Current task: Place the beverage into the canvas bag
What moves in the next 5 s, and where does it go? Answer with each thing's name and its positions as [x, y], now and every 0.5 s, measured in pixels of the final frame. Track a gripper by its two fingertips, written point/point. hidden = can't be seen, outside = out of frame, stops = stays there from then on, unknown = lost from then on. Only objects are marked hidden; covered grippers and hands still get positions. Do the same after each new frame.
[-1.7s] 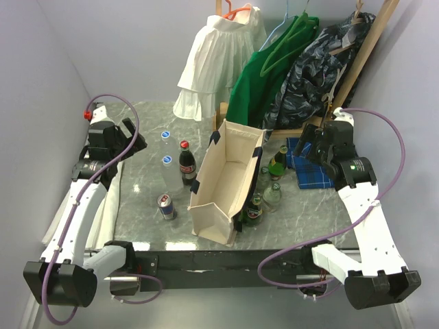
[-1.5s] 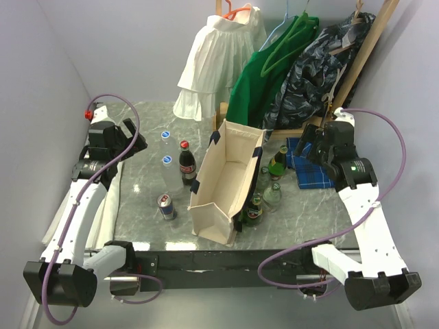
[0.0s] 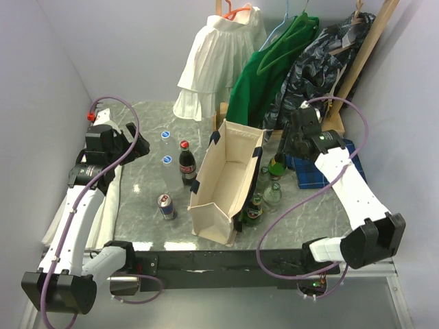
green glass bottle with yellow label: [278, 164] [278, 164] [278, 164] [278, 164] [278, 165] [280, 167] [282, 168] [285, 169] [289, 163] [294, 146] [299, 133]
robot's left gripper: [125, 153]/[148, 144] [126, 153]/[148, 144] [124, 151]/[147, 143] [124, 151]/[146, 142] [145, 145]/[166, 143] [176, 162]/[191, 166] [190, 170]/[203, 175] [191, 171]/[199, 174] [196, 171]/[196, 171] [199, 171]/[199, 171] [200, 172]/[200, 172]
robot's right gripper: [281, 151]/[294, 154] [280, 150]/[292, 153] [279, 150]/[289, 153] [281, 150]/[287, 152] [281, 152]/[288, 153] [283, 155]/[289, 157] [286, 156]/[293, 158] [288, 156]/[295, 158] [292, 151]/[299, 153] [299, 130]/[307, 132] [303, 123]/[311, 125]

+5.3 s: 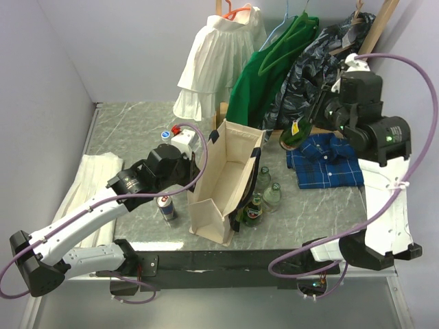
green glass bottle with yellow label: [300, 128] [283, 126] [264, 125] [250, 130] [241, 140] [233, 151] [234, 156] [232, 154] [229, 158] stops
robot's right gripper: [307, 112]/[316, 114] [293, 110]/[302, 111] [267, 104]/[275, 104] [252, 105]/[260, 105] [239, 116]/[247, 115] [229, 135]/[237, 134] [233, 142]/[240, 141] [230, 138]/[238, 138] [228, 143]/[235, 142] stops

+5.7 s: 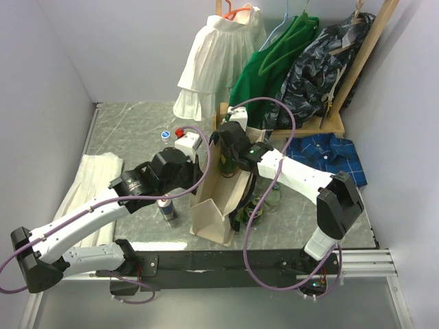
robot's left gripper: [202, 175]/[203, 175] [202, 175]/[203, 175] [201, 175]/[203, 176] [196, 169]/[203, 172] [184, 164]/[198, 168] [166, 169]/[185, 170] [156, 185]/[176, 184] [155, 191]/[176, 189] [157, 200]/[179, 199] [151, 202]/[173, 198] [154, 204]/[175, 200]
robot's right gripper: [225, 144]/[233, 143] [224, 145]/[236, 145] [225, 140]/[239, 140] [235, 127]/[250, 128] [249, 137]/[265, 139] [247, 150]/[264, 151] [244, 163]/[257, 164] [251, 169]/[251, 169] stops

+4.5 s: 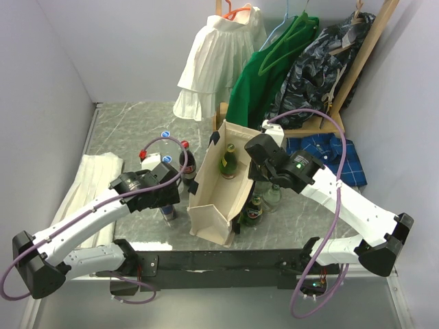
blue and silver drink can: [167, 206] [167, 206] [167, 206] [167, 201] [162, 188] [164, 167] [175, 152] [189, 145] [207, 143] [224, 148] [234, 151]
robot's left gripper: [150, 202]/[173, 198] [154, 204]/[176, 200] [159, 203]/[173, 200] [157, 203]/[171, 201] [152, 184]/[167, 181] [147, 163]/[163, 162] [162, 144]/[179, 145] [174, 136]/[191, 139] [195, 132]/[211, 137] [213, 135]/[229, 141] [225, 141]/[240, 147]

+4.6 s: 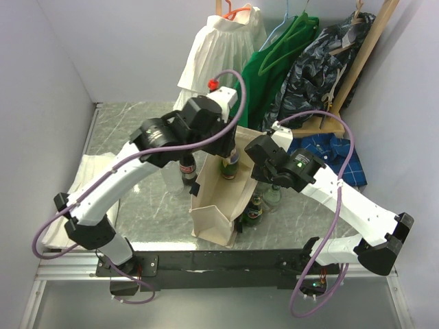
blue and silver drink can: [229, 149] [236, 151] [243, 156] [248, 160] [248, 159] [248, 164] [248, 166] stops
robot's left gripper: [219, 139]/[234, 145] [227, 140]/[241, 146] [234, 145]/[248, 151] [240, 152]/[253, 157] [241, 149]/[254, 154] [242, 154]/[254, 159] [242, 157]/[254, 161] stops
robot's right gripper: [258, 172]/[258, 172] [259, 173]/[259, 173] [261, 174]/[261, 174] [263, 175]/[263, 175] [266, 178]/[266, 178] [264, 176]/[264, 176] stops

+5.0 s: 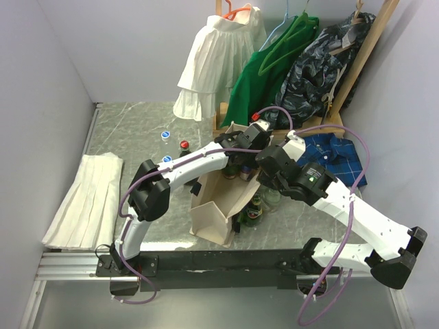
robot's left gripper: [241, 158]/[255, 163] [240, 156]/[255, 163] [241, 156]/[257, 163] [241, 152]/[259, 158] [240, 148]/[259, 155] [218, 136]/[243, 144] [184, 135]/[210, 140] [164, 143]/[190, 145] [151, 150]/[178, 150] [153, 161]/[178, 160] [157, 164]/[178, 164]
robot's right gripper: [262, 174]/[262, 174] [262, 174]/[262, 174] [261, 174]/[261, 174] [260, 170]/[266, 172] [261, 169]/[268, 172] [262, 168]/[270, 172] [260, 167]/[268, 171] [252, 168]/[261, 171] stops

